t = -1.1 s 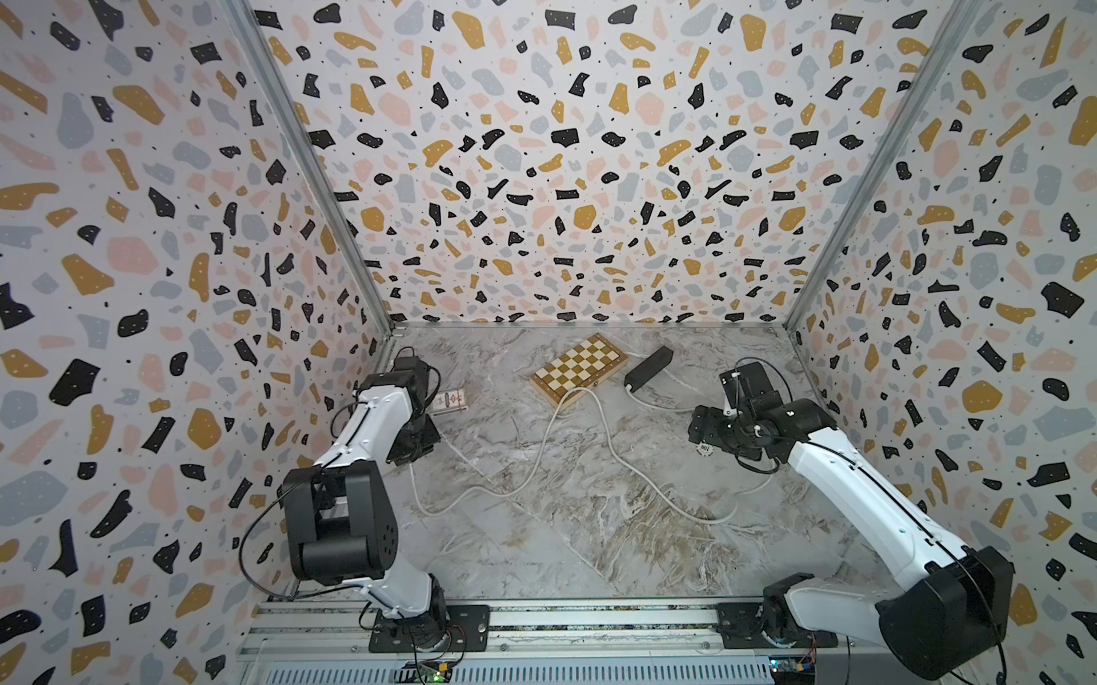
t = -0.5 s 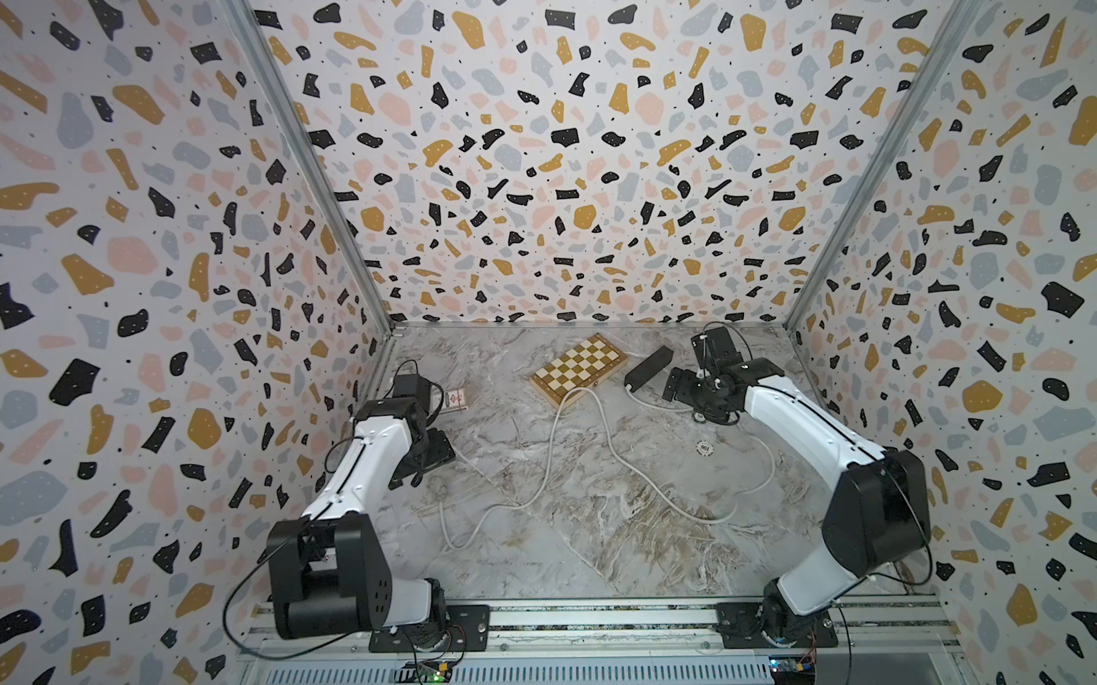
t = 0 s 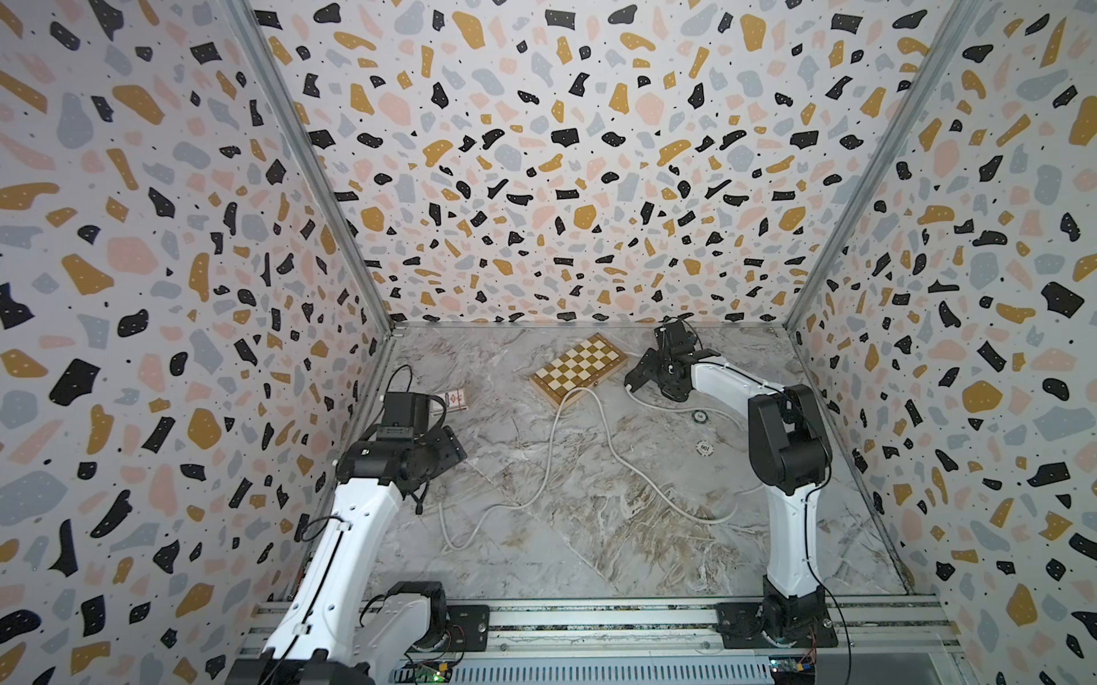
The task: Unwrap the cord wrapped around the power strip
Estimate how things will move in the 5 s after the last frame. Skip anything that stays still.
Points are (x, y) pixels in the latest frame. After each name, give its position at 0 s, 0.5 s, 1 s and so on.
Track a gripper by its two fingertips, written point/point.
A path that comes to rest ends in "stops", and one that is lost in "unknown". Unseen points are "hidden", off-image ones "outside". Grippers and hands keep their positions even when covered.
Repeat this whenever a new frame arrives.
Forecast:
black power strip: (648, 366) (648, 366) (645, 361) (630, 352) (612, 360) (604, 388) (596, 404) (588, 409) (583, 410) (581, 404) (577, 400)
robot's left gripper: (423, 469)/(456, 448) (426, 462)/(455, 440) (454, 447)/(482, 437) (516, 403)/(541, 396) (547, 360)/(571, 344) (562, 384)/(595, 363) (566, 397)/(597, 377) (573, 395)/(589, 381) (562, 401)/(576, 385) (557, 399)/(568, 382) (553, 396)/(564, 378)
robot's right gripper: (644, 366)/(673, 386) (640, 362)/(661, 378) (642, 368)/(650, 376) (619, 348)/(623, 355) (611, 364)/(611, 371) (599, 393)/(602, 397) (588, 408)/(593, 410) (584, 411)/(589, 411) (603, 399)/(627, 394) (635, 488)/(656, 467) (629, 485)/(637, 457)

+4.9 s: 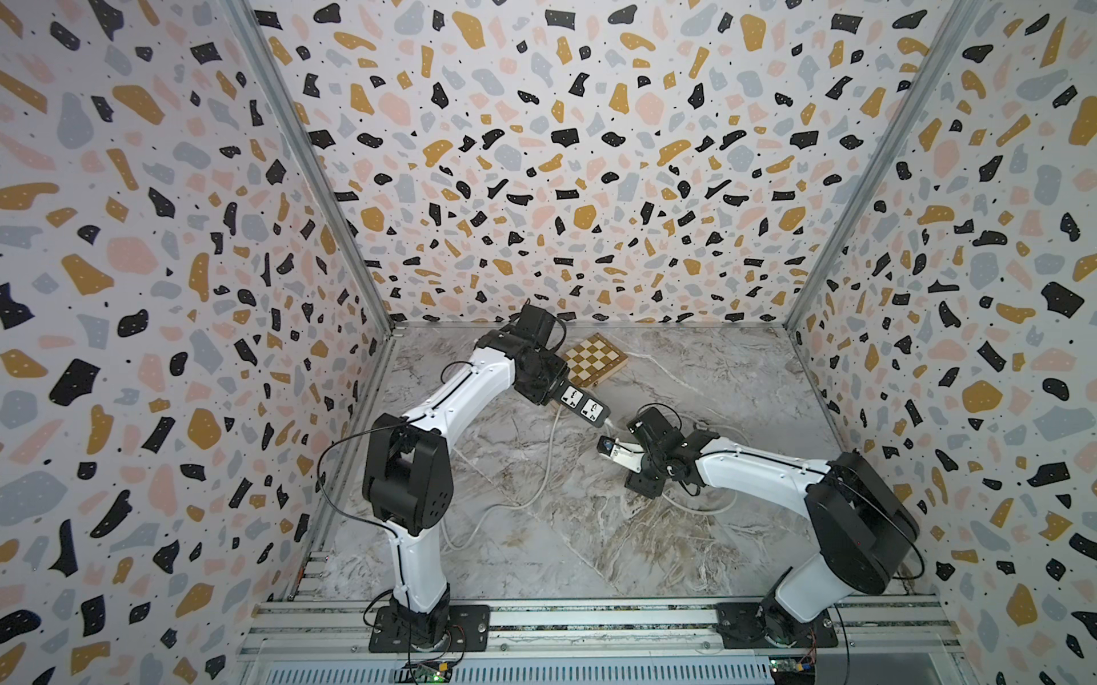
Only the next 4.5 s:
black power strip: (578, 401) (576, 398) (549, 388) (533, 418) (531, 432) stops
robot's left gripper: (553, 395)/(565, 378) (552, 393)/(563, 376) (523, 381)/(533, 364) (505, 426)/(513, 409) (505, 439)/(513, 423) (498, 447)/(511, 417) (428, 408)/(459, 379) (407, 414)/(451, 404) (417, 406)/(461, 401) (425, 436)/(467, 430)
robot's right gripper: (629, 485)/(639, 457) (630, 473)/(630, 471) (673, 543)/(671, 538) (658, 536)/(655, 496) (648, 521)/(652, 480) (643, 476)/(664, 442) (728, 405)/(766, 412) (740, 433)/(778, 440) (736, 426)/(779, 434) (729, 423)/(771, 427)

